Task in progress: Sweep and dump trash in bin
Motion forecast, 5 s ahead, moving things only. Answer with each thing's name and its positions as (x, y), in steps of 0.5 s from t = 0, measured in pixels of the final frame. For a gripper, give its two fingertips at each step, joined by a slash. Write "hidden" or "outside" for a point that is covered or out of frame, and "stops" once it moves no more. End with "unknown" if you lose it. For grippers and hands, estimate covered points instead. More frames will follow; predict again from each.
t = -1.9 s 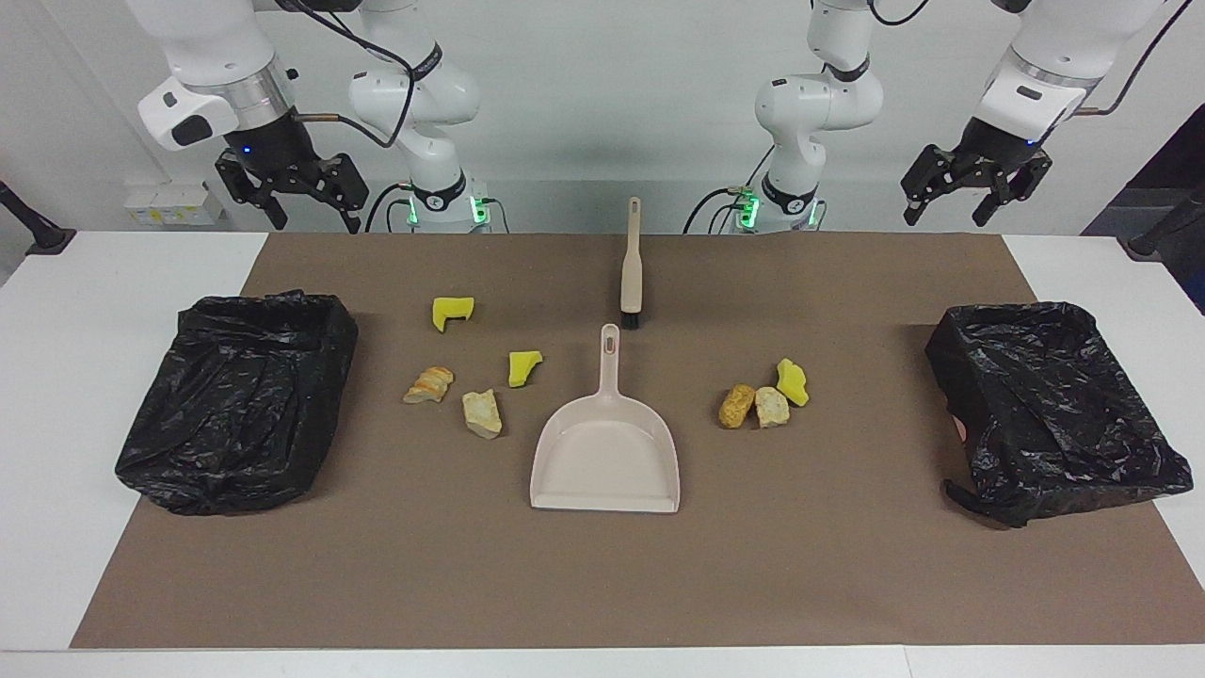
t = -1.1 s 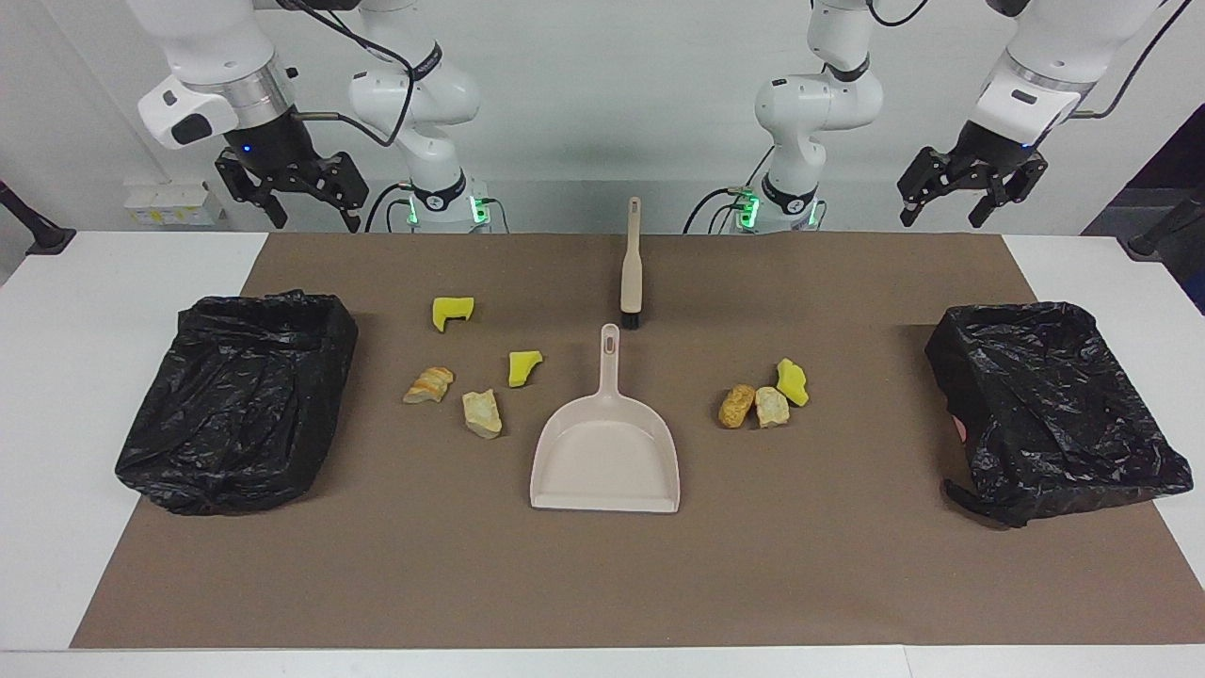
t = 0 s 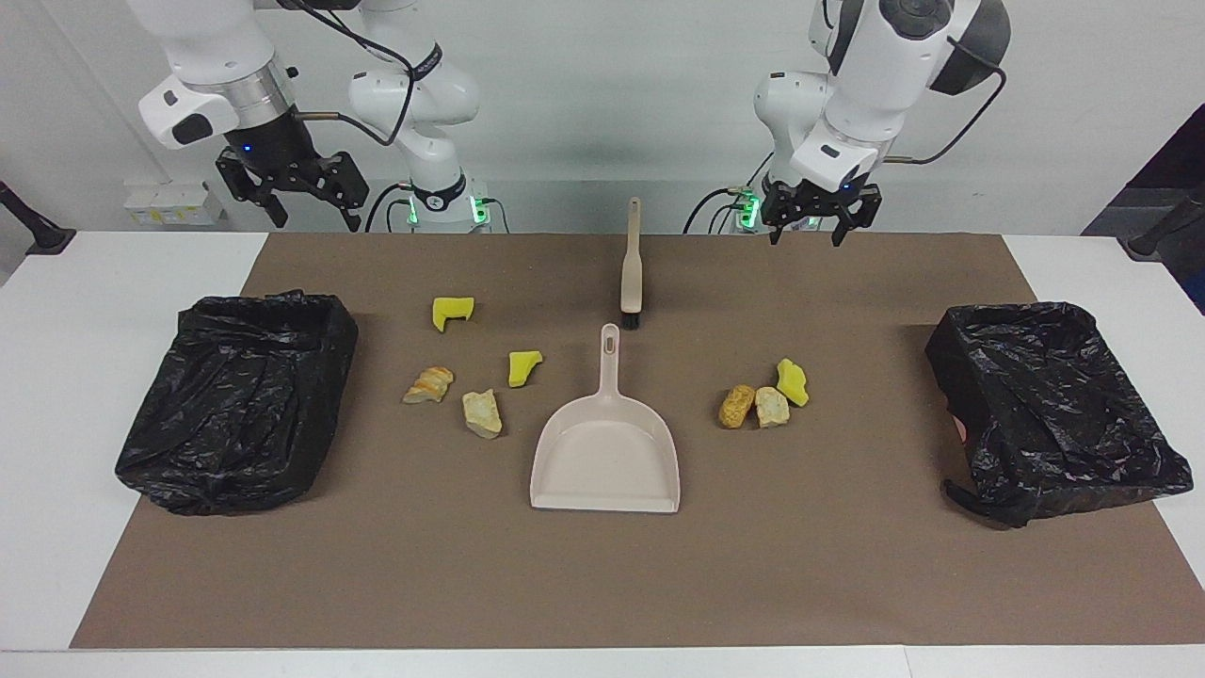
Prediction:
beige hand brush with black bristles: (631, 269) (631, 269) (631, 269) (631, 269) (631, 269) (631, 269) (631, 269) hidden hidden hidden (665, 271)
robot's left gripper: (776, 241)/(833, 242) (758, 241)/(814, 242) (789, 240)/(847, 240) (816, 234)/(876, 235) (740, 233)/(796, 235) (676, 213)/(728, 216) (632, 217)/(678, 221) (616, 231)/(659, 232) (615, 234)/(657, 234) (619, 239)/(644, 239) (630, 238)/(642, 238)
robot's right gripper: (284, 223)/(352, 227) (285, 222)/(352, 226) (297, 221)/(366, 224) (369, 250)/(436, 254) (470, 304)/(532, 312) (545, 347)/(604, 352) (568, 368)/(623, 373) (577, 380)/(628, 384) (591, 382)/(618, 384) (595, 383)/(613, 385) (566, 390)/(583, 386)

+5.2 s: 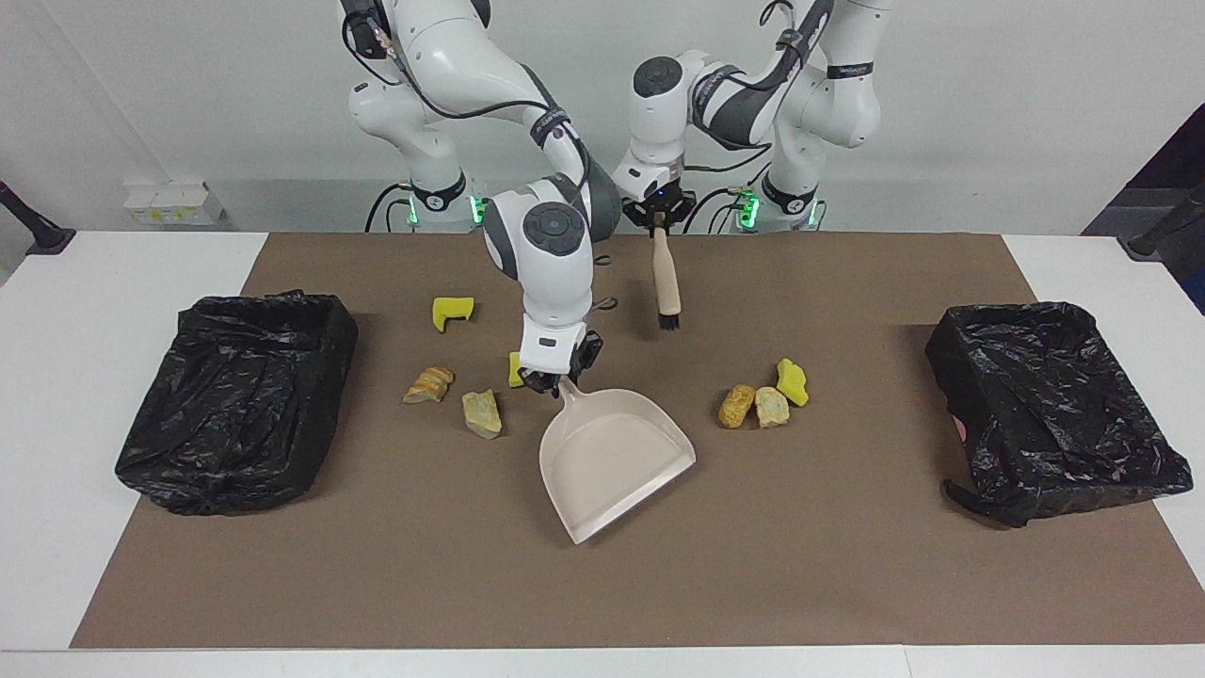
beige dustpan: (608, 452) (604, 447) (601, 434) (597, 425) stops
beige hand brush with black bristles: (665, 271) (770, 294) (821, 331) (832, 360) (789, 367) (732, 374) (675, 372) (665, 376) (687, 382) stops
golden-brown bread roll: (736, 405) (736, 405) (736, 405) (735, 406) (721, 410) (677, 425) (645, 454) (670, 478) (682, 490) (674, 492) (673, 493)
pale bread chunk: (772, 407) (772, 407) (772, 407) (771, 407) (759, 408) (706, 412) (647, 419) (646, 424) (653, 426) (648, 425) (628, 422)
yellow sponge piece: (793, 382) (793, 382) (793, 382) (790, 382) (770, 384) (717, 390) (652, 393) (623, 396) (615, 398) (613, 399) (605, 395)
robot's left gripper: (649, 236)/(661, 234) (744, 246)/(758, 244) (829, 284)/(843, 282) (813, 318)/(826, 316) (759, 324)/(772, 322) (711, 337)/(723, 336) (651, 326)/(664, 327) (634, 331)/(647, 332) (691, 339)/(704, 338) (673, 334)/(686, 336) (650, 321)/(663, 324)
robot's right gripper: (555, 395)/(570, 387) (537, 406)/(549, 394) (523, 414)/(529, 400) (525, 417)/(527, 401) (527, 417)/(529, 402) (526, 418)/(529, 403) stops

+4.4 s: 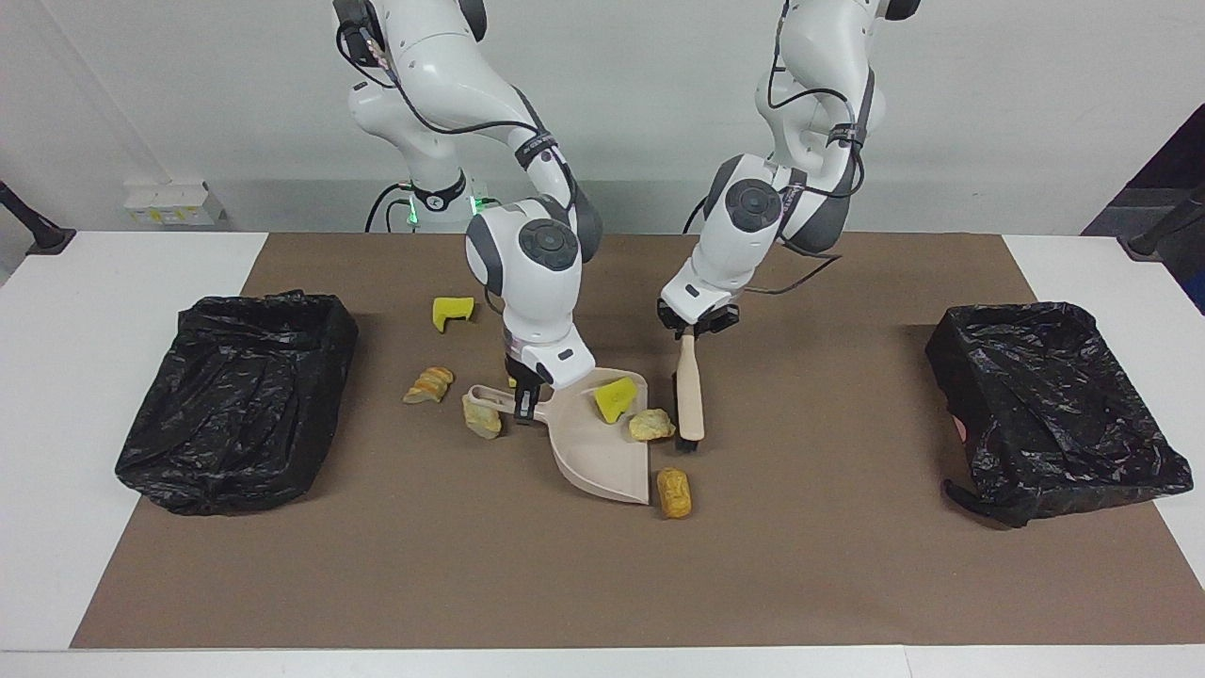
beige dustpan: (593, 429) (592, 429) (588, 430) (584, 431) (586, 431) (586, 431) (584, 432) (561, 439) (493, 438) (378, 395) (264, 354)
beige hand brush with black bristles: (687, 382) (685, 385) (712, 414) (733, 460) (686, 441) (661, 394) (673, 358) (708, 300) (690, 272) (672, 277) (668, 285)
golden-brown bread roll: (674, 492) (673, 493) (672, 493) (667, 489) (643, 466) (620, 444) (624, 459) (602, 466) (533, 466) (422, 422) (304, 378)
pale bread chunk: (651, 426) (631, 422) (615, 421) (611, 422) (610, 420) (608, 418) (607, 424) (584, 425) (519, 422) (414, 380) (299, 339)
yellow sponge piece: (614, 399) (606, 396) (598, 394) (596, 395) (595, 395) (593, 396) (592, 398) (569, 403) (507, 399) (405, 355) (292, 316)
robot's left gripper: (679, 337)/(692, 338) (648, 320)/(661, 323) (728, 364)/(743, 368) (757, 422)/(772, 427) (714, 396)/(727, 402) (666, 344)/(678, 350) (678, 310)/(692, 314) (706, 244)/(721, 245) (674, 226)/(687, 226) (657, 241)/(669, 241) (649, 253)/(660, 252)
robot's right gripper: (522, 424)/(525, 408) (520, 424)/(522, 409) (518, 425)/(521, 409) (512, 426)/(515, 411) (513, 426)/(517, 410) (513, 426)/(517, 410) (513, 426)/(516, 411) (495, 434)/(499, 419) (408, 433)/(415, 417) (293, 384)/(304, 367) (165, 344)/(177, 328)

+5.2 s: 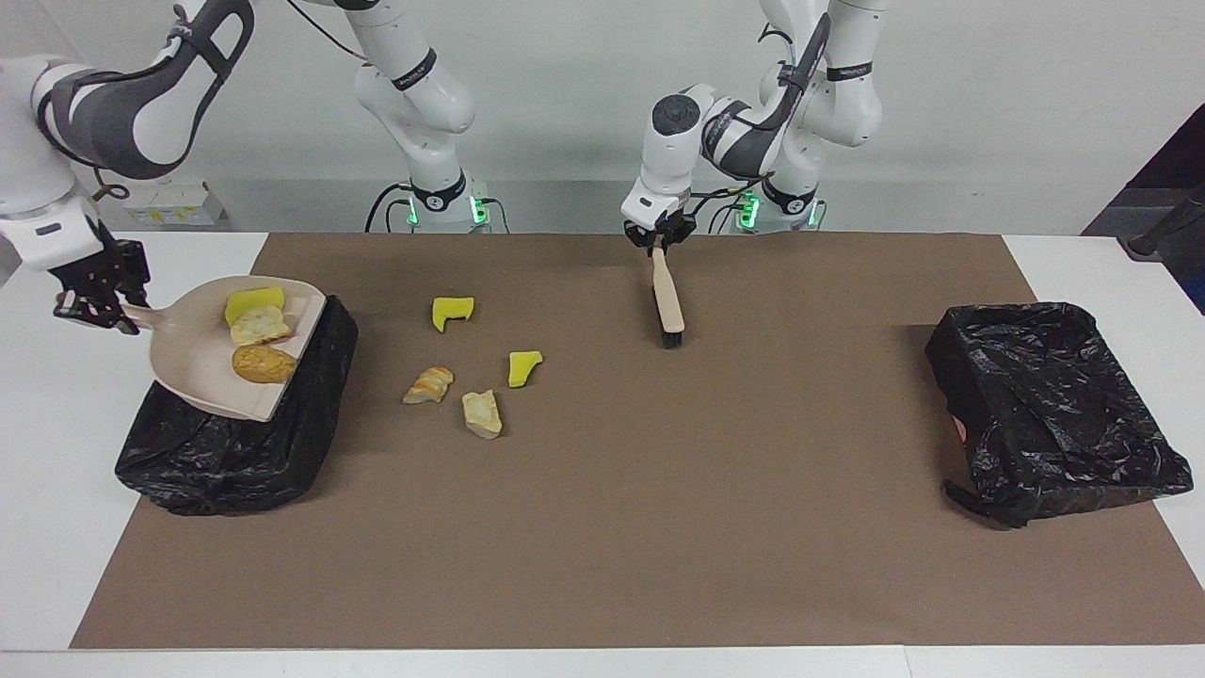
beige dustpan: (226, 341) (206, 350) (189, 359) (186, 360) (183, 350) (187, 347) (196, 354) (194, 354) (173, 349) (171, 345) (180, 350)
golden-brown bread roll: (264, 363) (262, 379) (266, 389) (290, 379) stops
pale bread chunk: (260, 326) (244, 338) (239, 351) (271, 359) (285, 341) (294, 330) stops
yellow sponge piece: (252, 303) (237, 315) (227, 326) (238, 332) (231, 324) (232, 323) (241, 331) (243, 337) (222, 332) stops
robot's left gripper: (648, 255)/(660, 254) (638, 258)/(678, 253) (706, 282)/(754, 279) (802, 296)/(854, 297) (858, 277)/(919, 280) (892, 247)/(958, 249) (908, 258)/(974, 259) stops
robot's right gripper: (133, 331)/(145, 316) (64, 323)/(77, 308) (102, 327)/(114, 312) (100, 322)/(110, 306) (83, 303)/(89, 286) (112, 310)/(116, 293) (122, 319)/(127, 302) (119, 306)/(128, 290) (110, 295)/(117, 279) (111, 290)/(117, 275) (122, 298)/(127, 283)

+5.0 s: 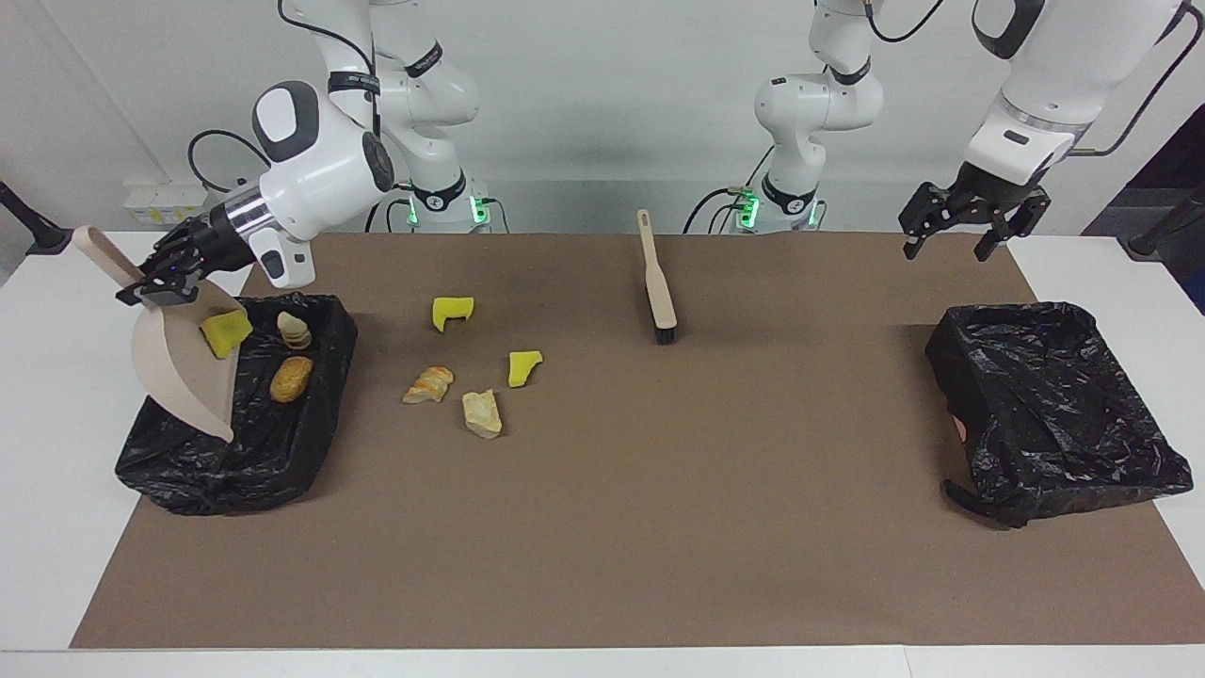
beige dustpan: (181, 350) (164, 322) (186, 355) (173, 339) (166, 342) (194, 359) (229, 387) (316, 416) (426, 464) (539, 484) (625, 472)
yellow sponge piece: (226, 331) (214, 310) (242, 340) (252, 365) (247, 366) hidden hidden (245, 363) stops
robot's right gripper: (122, 298)/(127, 283) (100, 253)/(107, 238) (130, 310)/(136, 294) (73, 270)/(83, 255) (84, 292)/(95, 276) (103, 298)/(120, 285) (158, 316)/(181, 308) (294, 332)/(317, 329) (421, 380)/(443, 380) (528, 407)/(549, 407) (643, 390)/(661, 391)

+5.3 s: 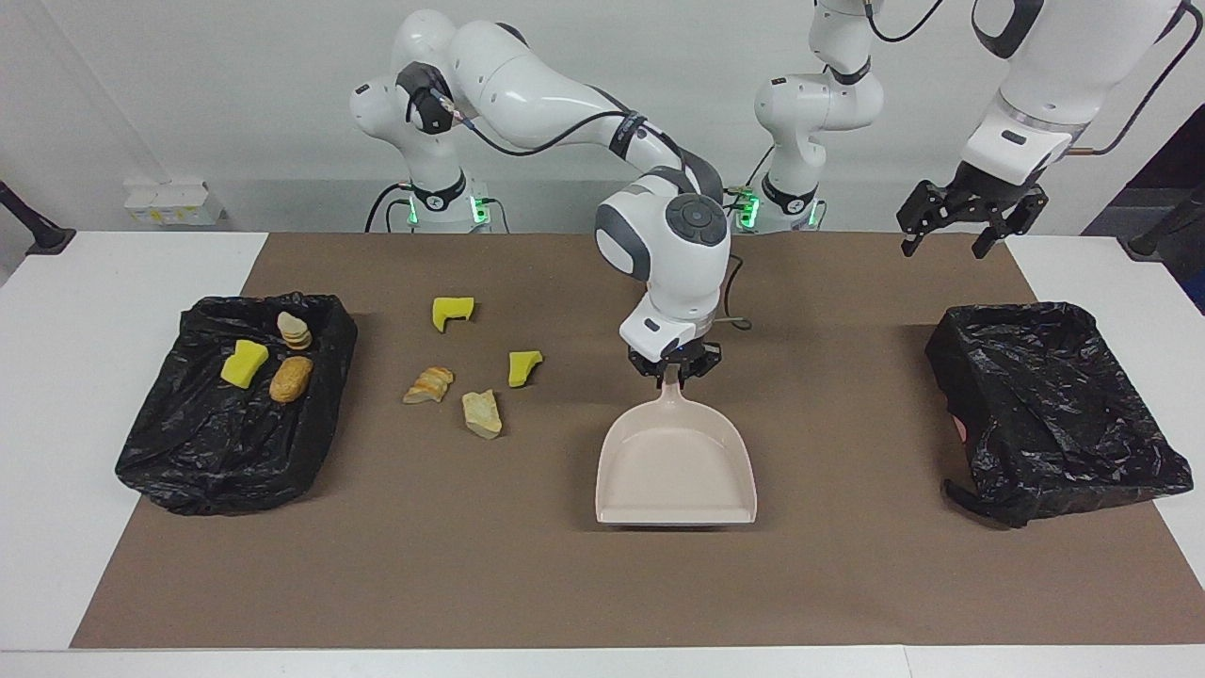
robot's left gripper: (911, 251)/(977, 252) (909, 250)/(975, 252) (906, 264)/(972, 265) (903, 265)/(969, 267) (903, 266)/(969, 267) (904, 268)/(969, 270) (845, 321)/(910, 324) (745, 386)/(804, 385) (662, 401)/(717, 406) (653, 381)/(705, 386) (655, 376)/(701, 380)
robot's right gripper: (660, 387)/(678, 388) (664, 392)/(681, 392) (661, 400)/(681, 400) (656, 401)/(687, 402) (626, 412)/(674, 416) (601, 395)/(661, 400) (621, 308)/(680, 310) (632, 245)/(683, 244) (629, 233)/(674, 230) (627, 236)/(668, 233) (634, 239)/(658, 237)

